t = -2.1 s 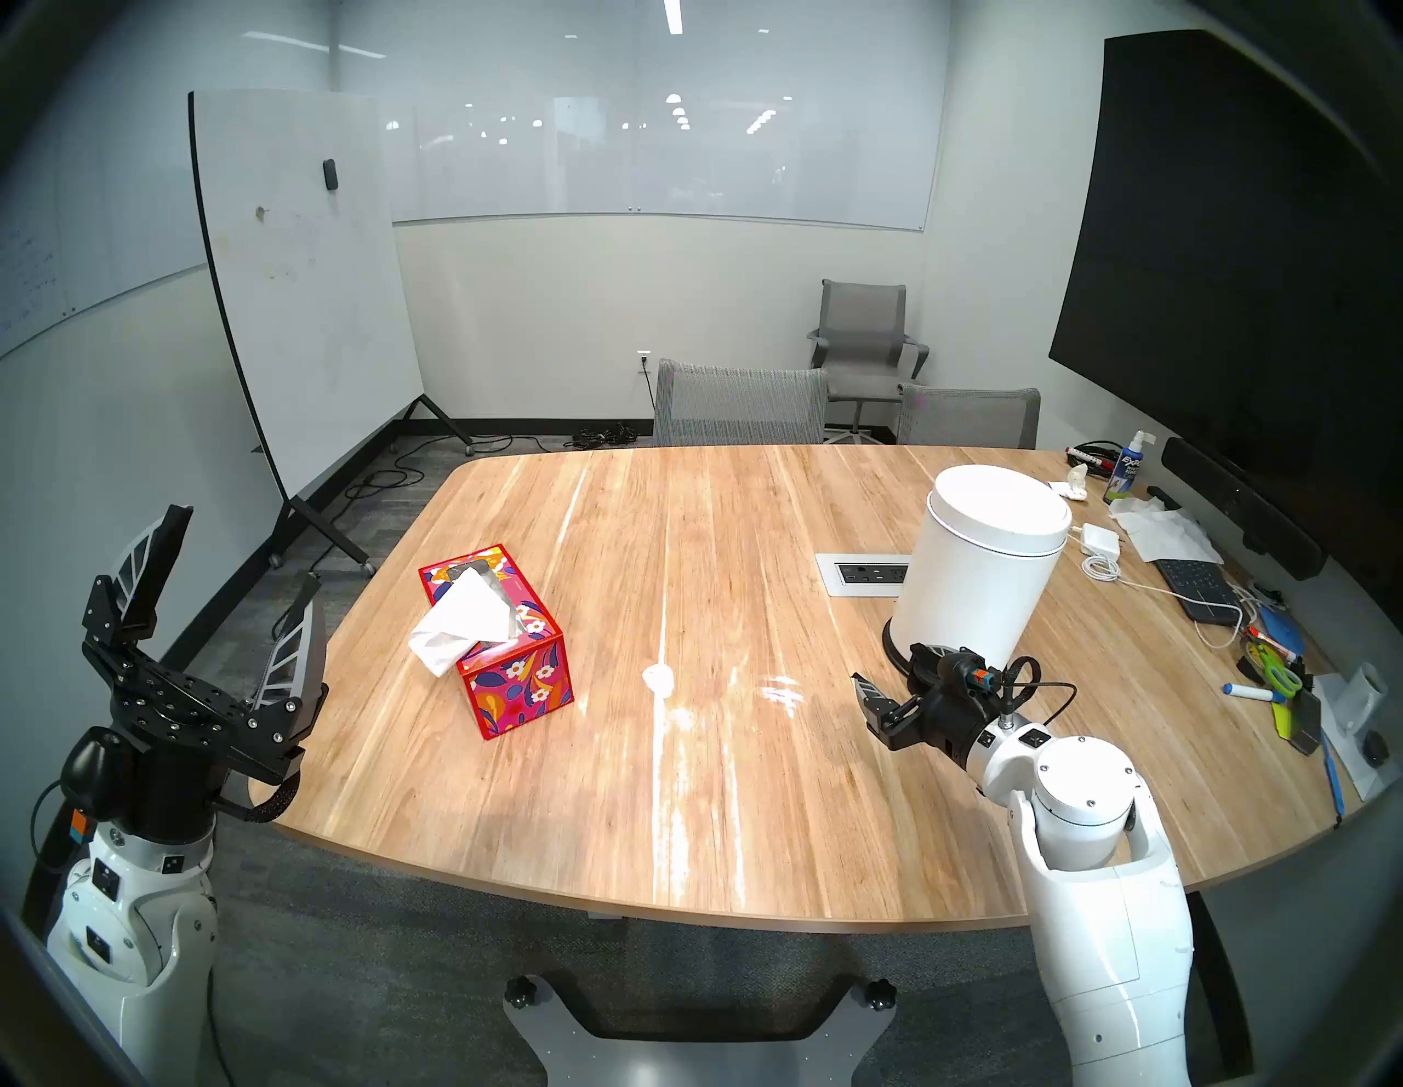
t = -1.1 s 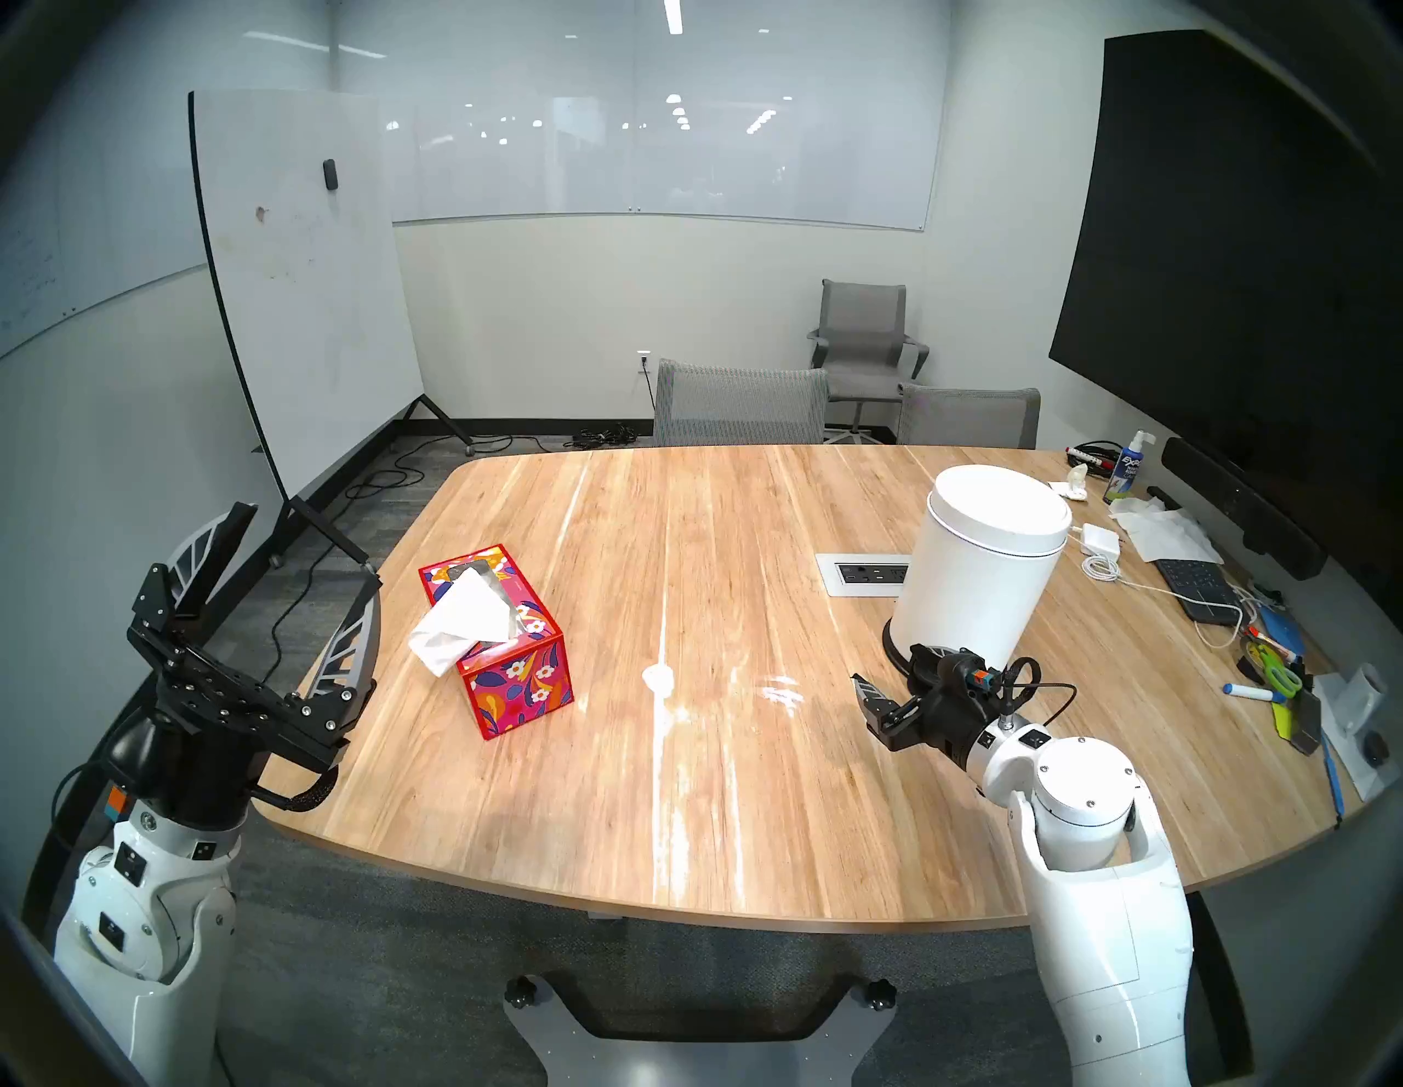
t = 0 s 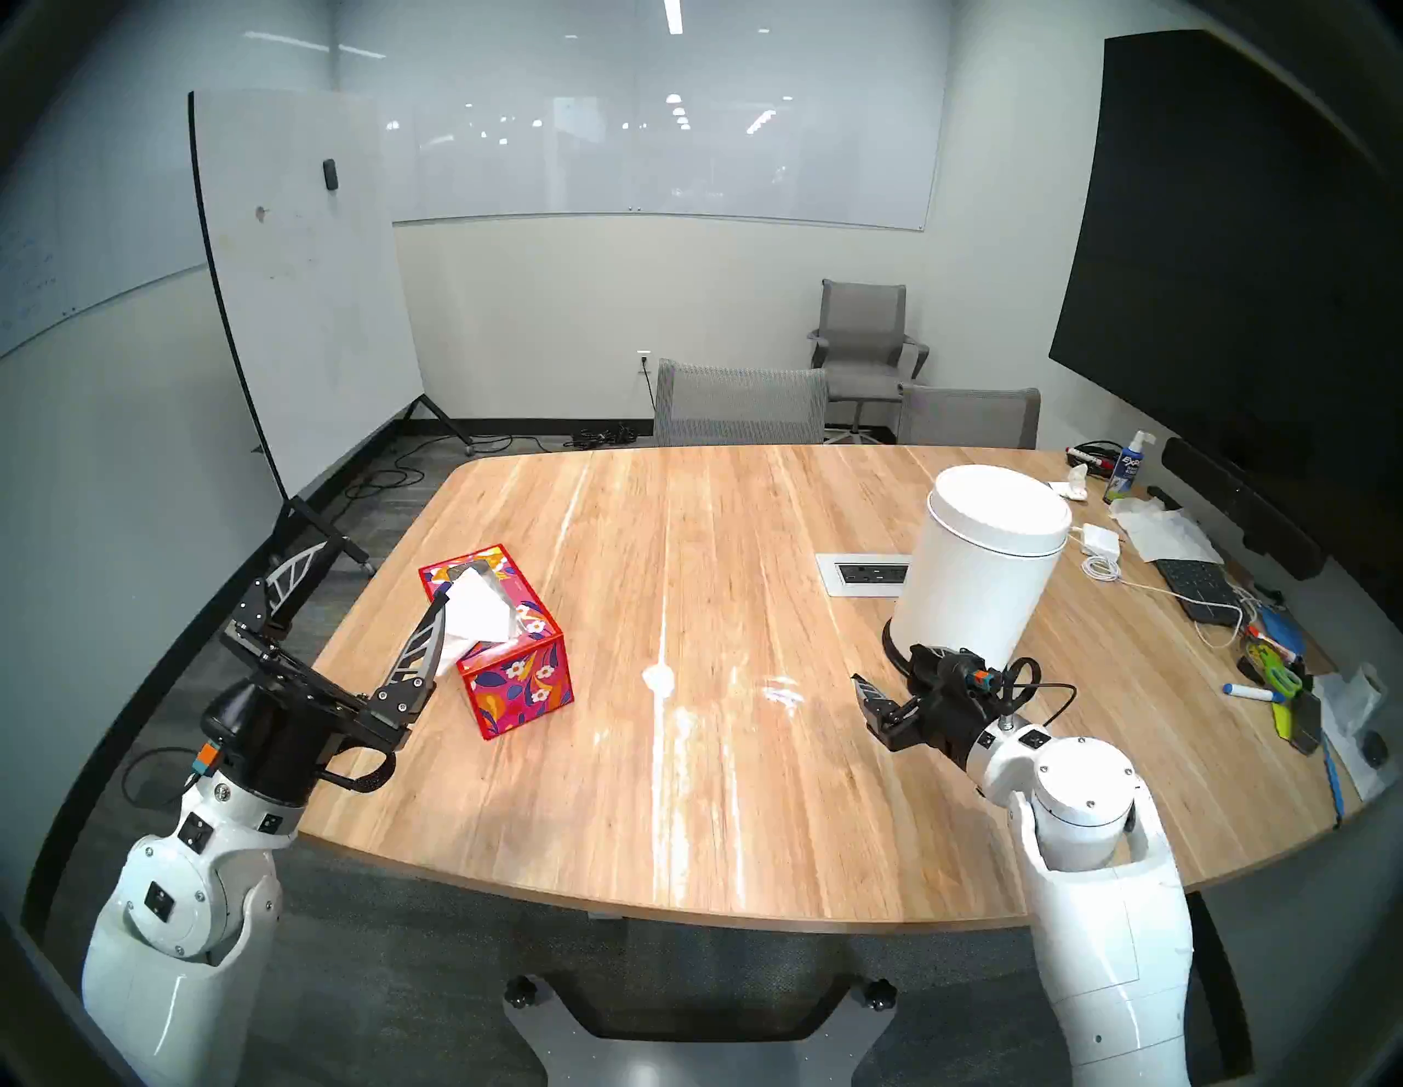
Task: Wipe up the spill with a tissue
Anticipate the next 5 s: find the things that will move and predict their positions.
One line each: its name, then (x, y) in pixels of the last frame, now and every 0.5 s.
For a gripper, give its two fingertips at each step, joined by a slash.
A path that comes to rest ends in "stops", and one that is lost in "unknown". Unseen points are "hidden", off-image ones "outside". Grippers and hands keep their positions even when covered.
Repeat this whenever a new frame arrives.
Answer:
robot's left gripper: (349, 537)/(440, 589) (377, 554)/(458, 598) (407, 597)/(479, 635) (414, 583)/(483, 611) (408, 598)/(475, 623) (419, 612)/(484, 633) (444, 606)/(507, 624) (425, 592)/(488, 605) (459, 621)/(462, 621) (469, 591)/(471, 591) (450, 565)/(453, 566)

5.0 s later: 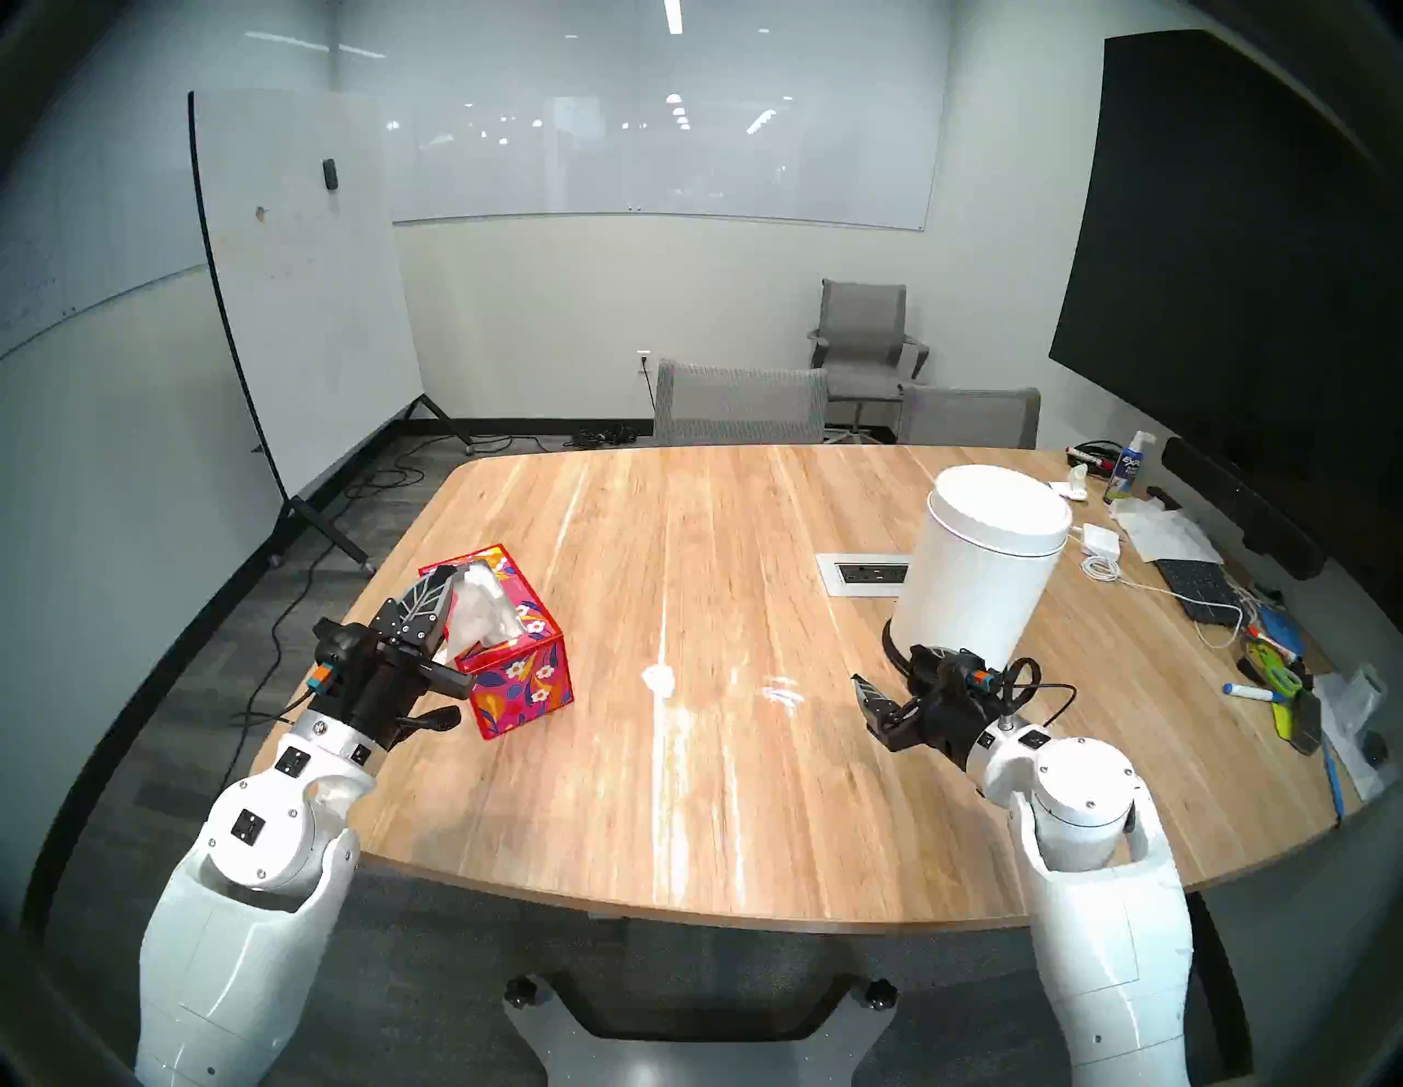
white tissue: (476, 611) (482, 608) (484, 609) (482, 611) (478, 611) (482, 607) (460, 594) (467, 592) (474, 587) (480, 583) (498, 572)
robot's left gripper: (450, 565)/(453, 566) (423, 571)/(460, 586) (415, 611)/(487, 643) (454, 635)/(522, 666) (448, 601)/(514, 623) (482, 619)/(484, 620) (472, 577)/(474, 578) (479, 567)/(482, 568) (493, 547)/(496, 548) (504, 552)/(507, 554) (511, 535)/(514, 537)

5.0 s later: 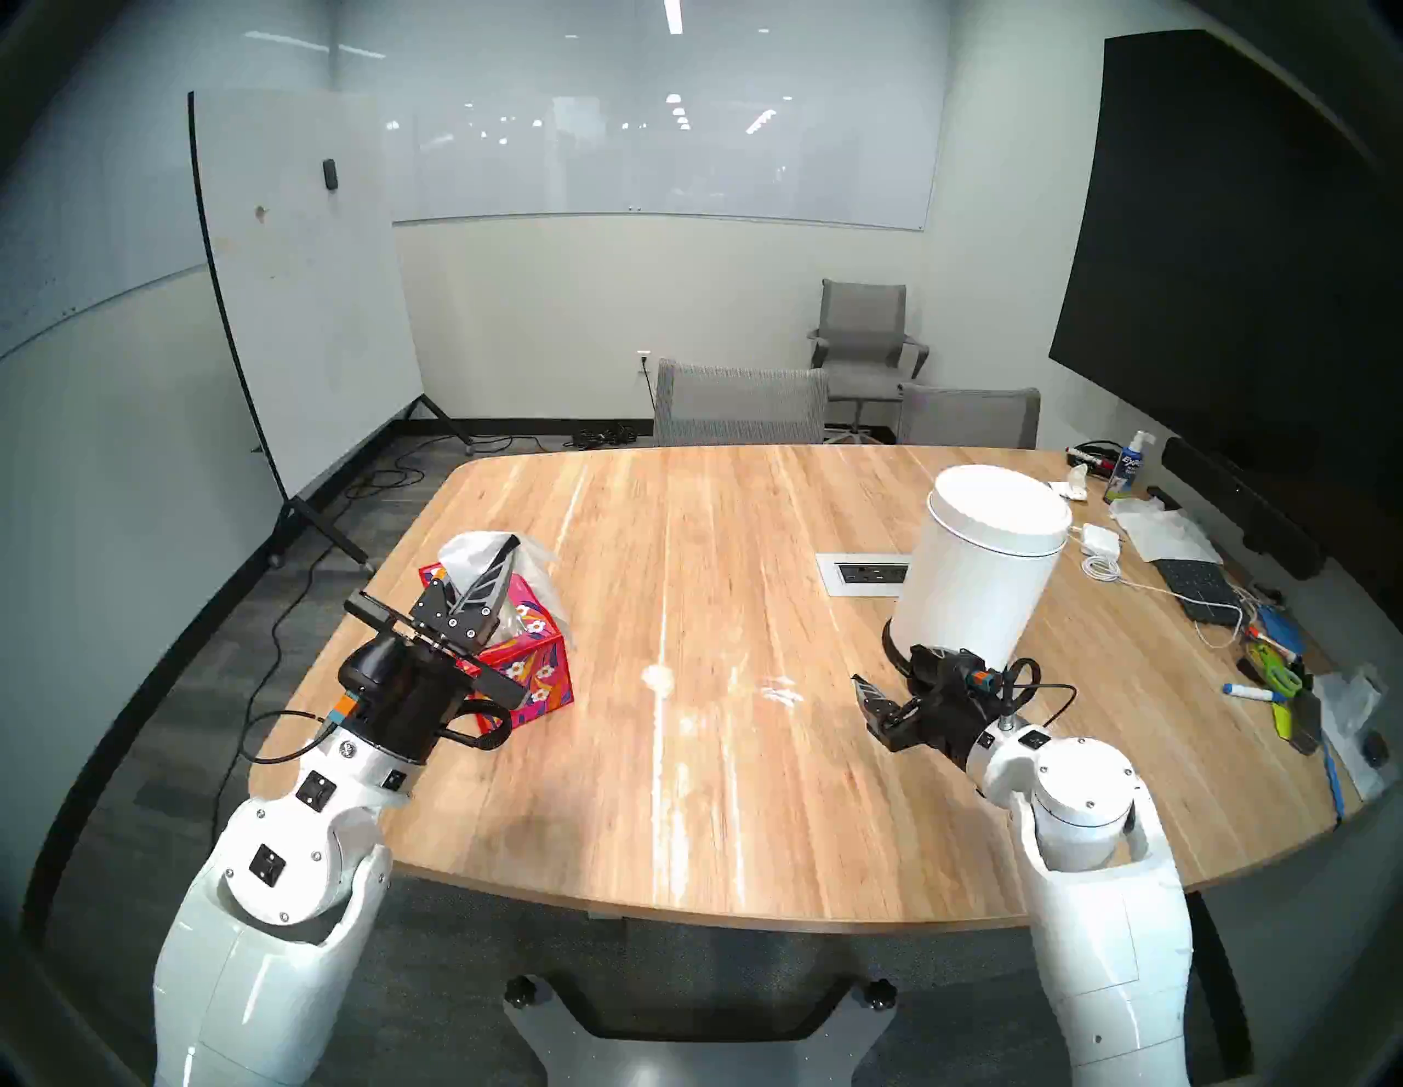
white tissue: (498, 572) (531, 617) (573, 684) (615, 717) (635, 723) (642, 725) (648, 722) (651, 713) (653, 707) (652, 712) (655, 701)
robot's left gripper: (511, 535)/(514, 537) (539, 584)/(542, 586) (572, 648)/(575, 651) (610, 670)/(613, 672) (629, 692)/(631, 694) (640, 682)/(643, 684) (657, 685)/(658, 686) (666, 661)/(668, 662) (653, 669)/(655, 671) (659, 696)/(660, 697) (669, 677)/(671, 678)

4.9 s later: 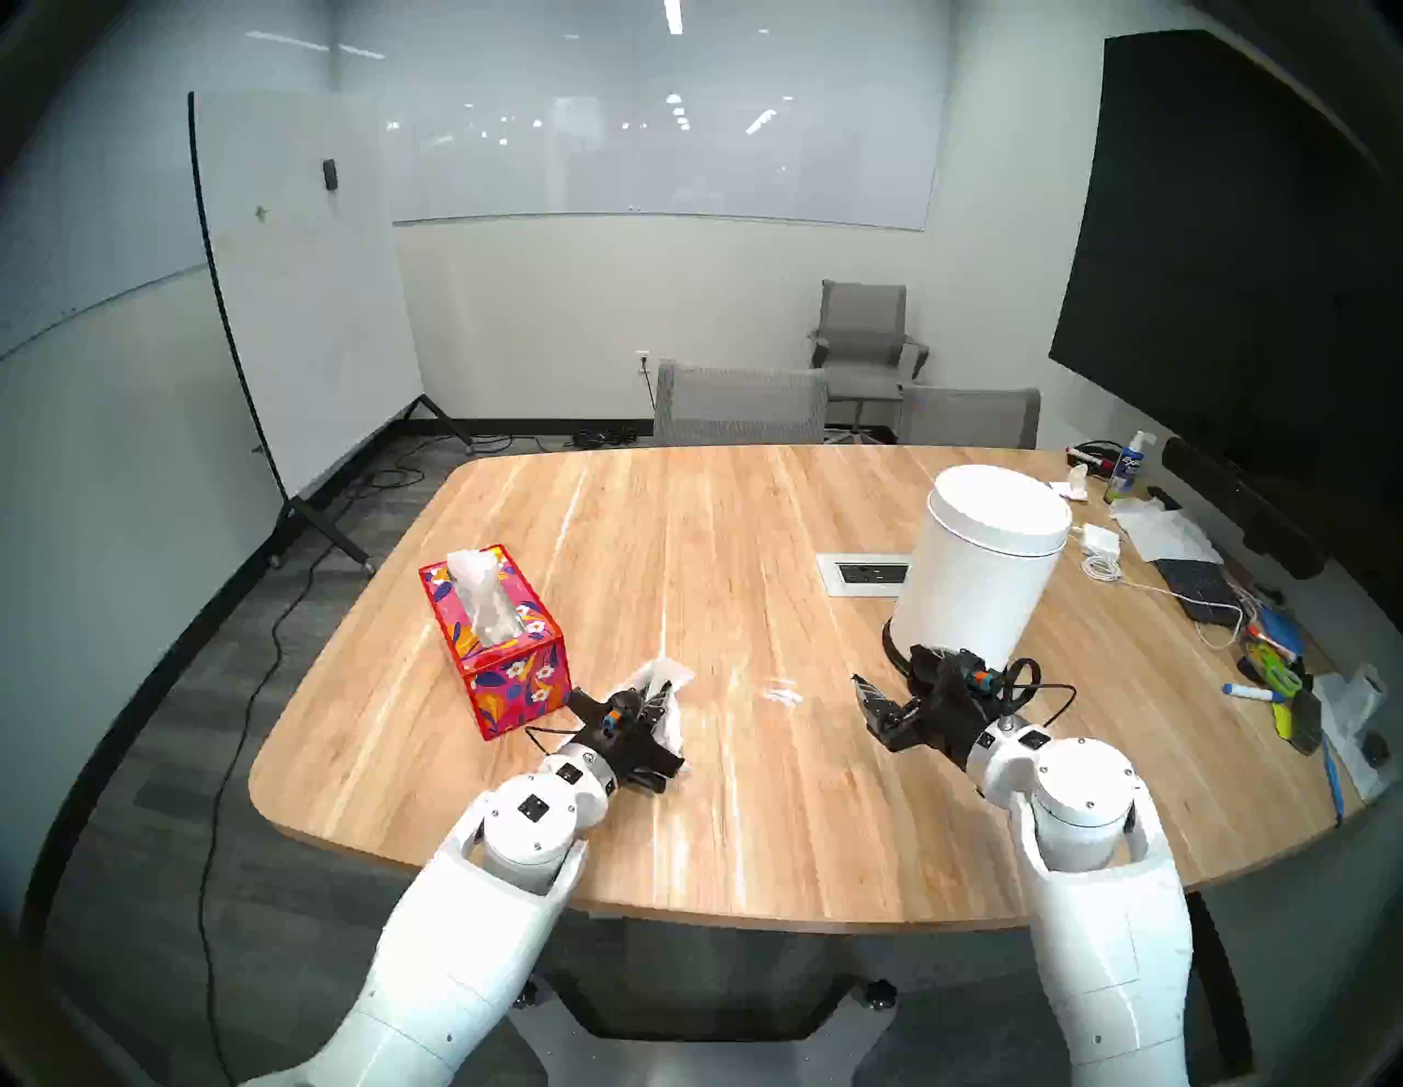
white tissue: (653, 701) (653, 707) (637, 714) (623, 712) (645, 697) (640, 701) (634, 701) (627, 701) (634, 695) (642, 689) (650, 681)
robot's left gripper: (668, 681)/(669, 682) (669, 672)/(671, 673) (645, 696)/(647, 697) (650, 701)/(652, 703) (669, 686)/(671, 687) (656, 659)/(658, 660) (632, 685)/(633, 686) (638, 705)/(639, 706) (652, 724)/(654, 725) (663, 709)/(664, 710) (679, 692)/(681, 694)

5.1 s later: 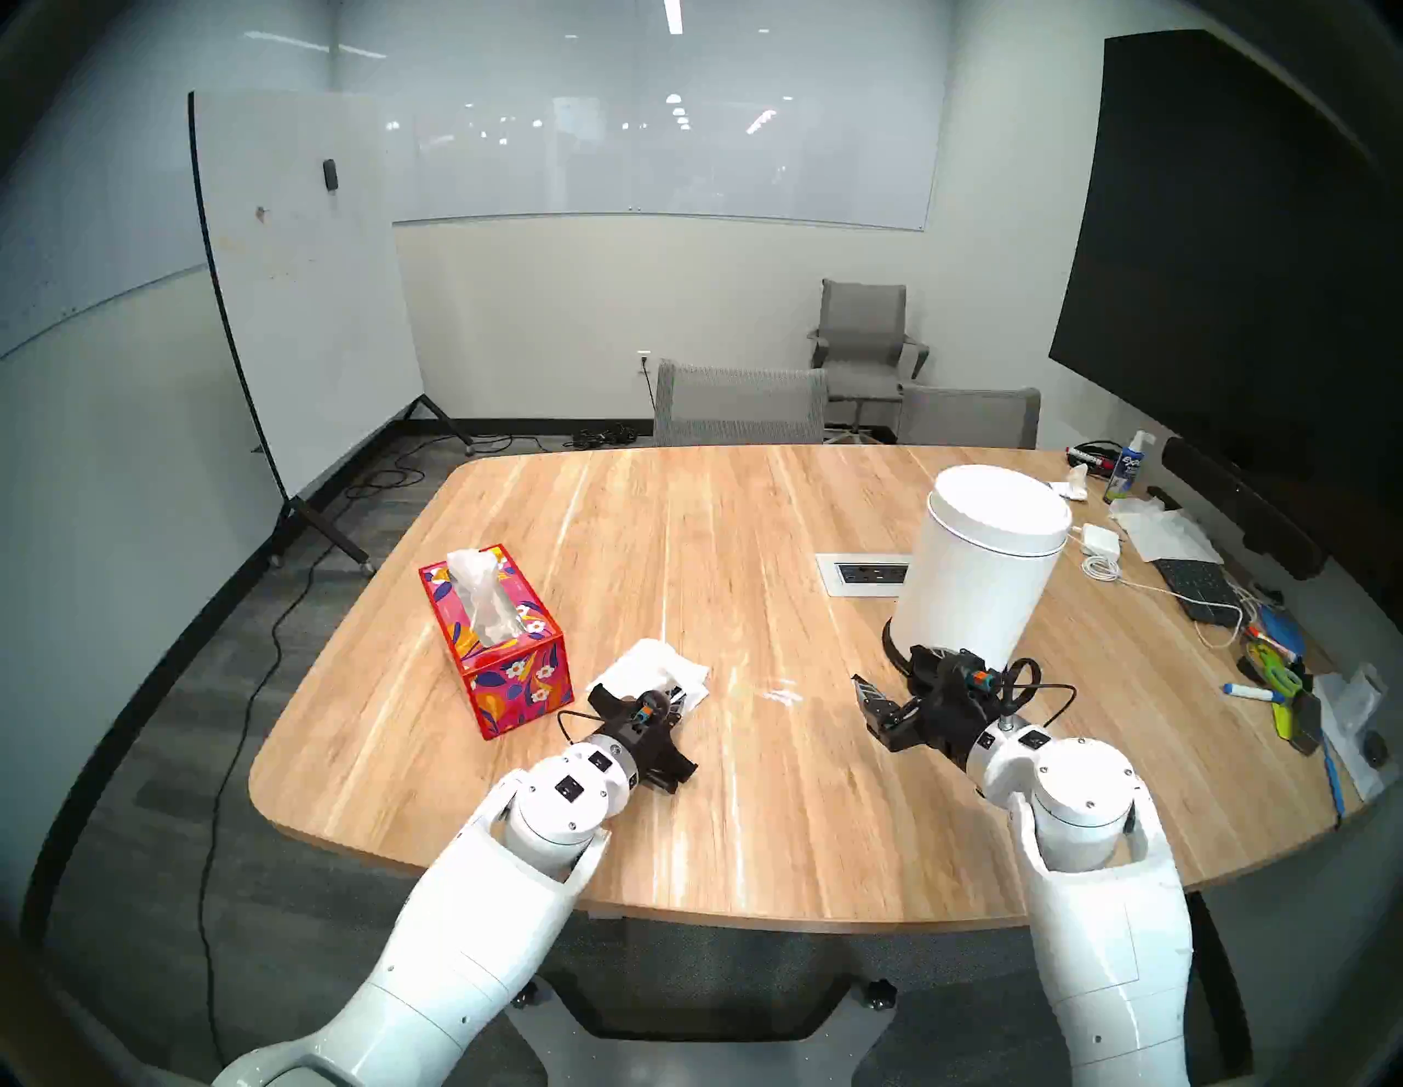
robot's left gripper: (682, 689)/(684, 690) (655, 683)/(657, 685) (626, 689)/(628, 690) (654, 709)/(655, 710) (663, 691)/(664, 692) (665, 676)/(666, 678) (675, 695)/(677, 697) (654, 673)/(655, 674) (686, 699)/(687, 701) (665, 679)/(667, 681) (676, 652)/(678, 654)

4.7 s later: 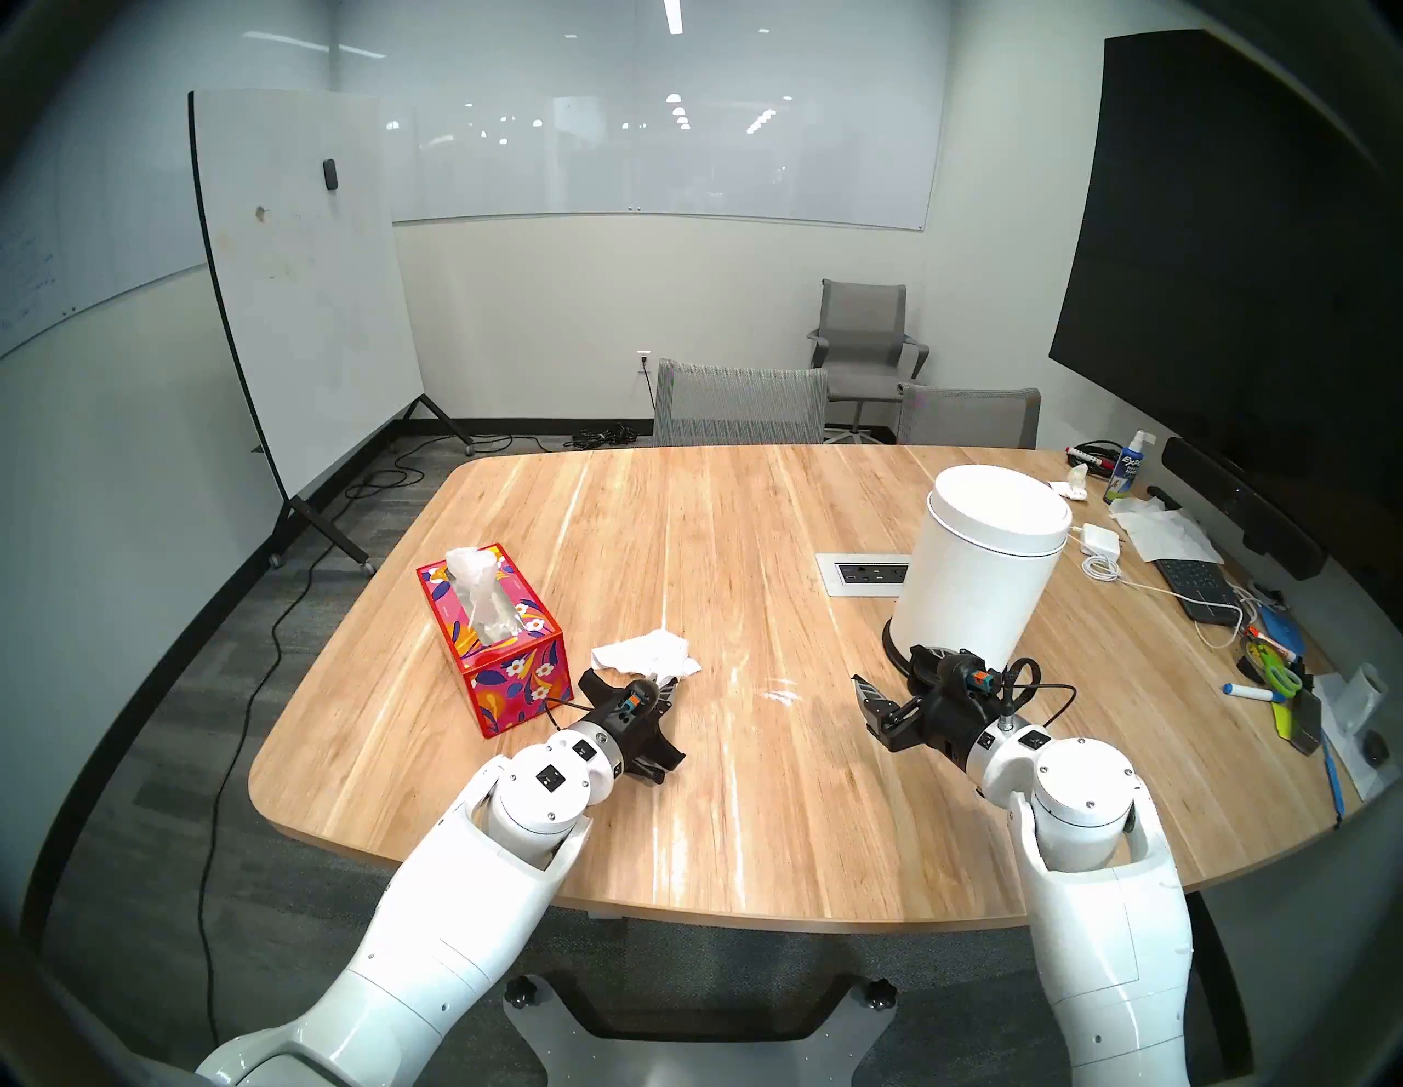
robot's left gripper: (674, 676)/(676, 677) (674, 621)/(676, 622) (674, 582)/(676, 584) (656, 647)/(658, 649) (675, 668)/(677, 669) (672, 673)/(674, 674) (673, 670)/(675, 671) (675, 668)/(677, 669) (666, 644)/(667, 645) stops

